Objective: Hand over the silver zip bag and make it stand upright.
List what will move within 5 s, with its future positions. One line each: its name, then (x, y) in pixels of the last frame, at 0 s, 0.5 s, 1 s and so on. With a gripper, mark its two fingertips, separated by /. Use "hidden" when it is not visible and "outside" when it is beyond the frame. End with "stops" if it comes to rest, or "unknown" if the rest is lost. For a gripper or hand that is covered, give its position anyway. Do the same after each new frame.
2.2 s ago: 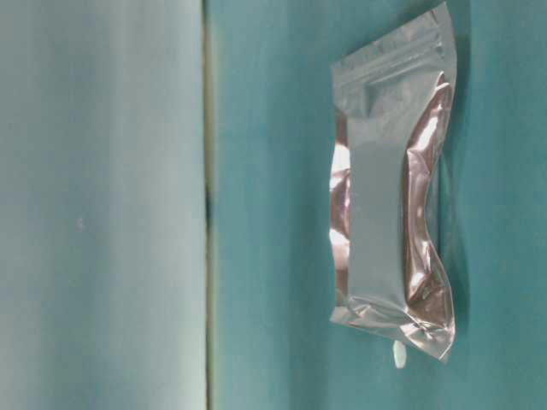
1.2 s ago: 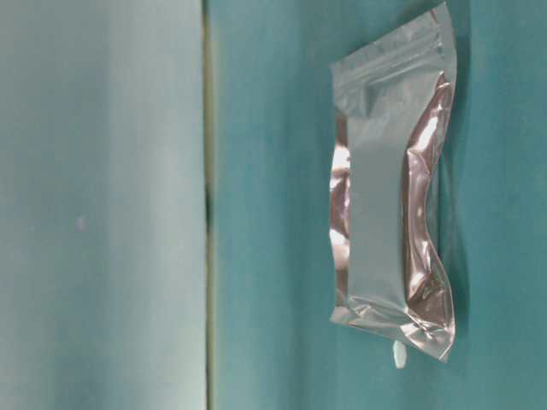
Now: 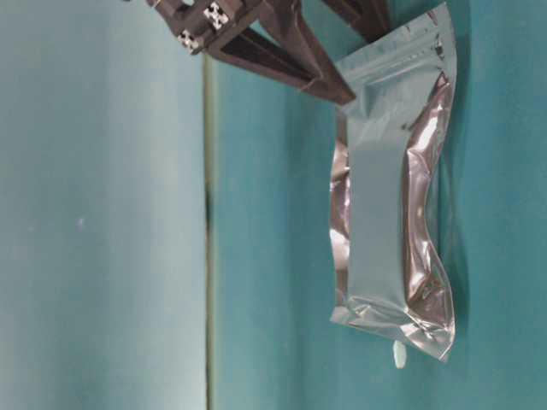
silver zip bag: (391, 190) (391, 193) (391, 196) (379, 200) (341, 176) (286, 136) (246, 138) (224, 166) (231, 180) (238, 188) (241, 181)
left gripper: (350, 99)/(385, 49) (349, 136)/(379, 70) (386, 103)/(391, 96) (363, 104)/(368, 97) (298, 102)/(301, 96) (207, 96)/(206, 95) (152, 122)/(150, 122) (131, 161)/(130, 161) (147, 179)/(146, 179) (161, 188)/(159, 188) (170, 175)/(169, 175)

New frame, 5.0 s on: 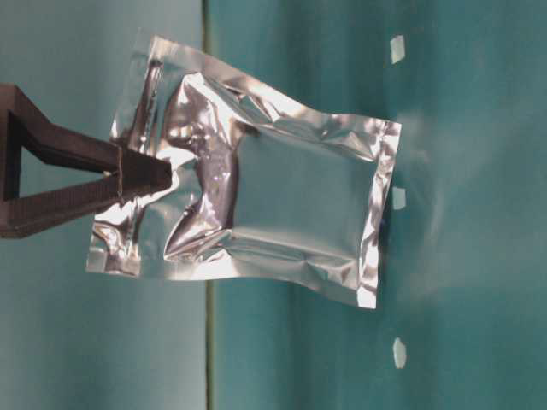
silver zip bag: (241, 181) (235, 183) (236, 188) (242, 188) (244, 189) (246, 191) (247, 191) (248, 191) (245, 183) (242, 175) (240, 172)
left gripper: (171, 175)/(169, 175) (154, 179)/(153, 179) (156, 189)/(154, 188) (169, 192)/(167, 191) (173, 195)/(171, 194) (175, 198)/(173, 197) (178, 199)/(176, 198) (180, 199)/(178, 198) (166, 201)/(167, 197) (151, 202)/(156, 197) (98, 180)/(106, 176)
right gripper: outside outside outside (224, 396)/(200, 370) (273, 315)/(240, 299) (334, 215)/(290, 213) (346, 197)/(311, 196) (347, 197)/(326, 196) (345, 191)/(331, 191) (342, 185)/(337, 186) (341, 184)/(337, 186)

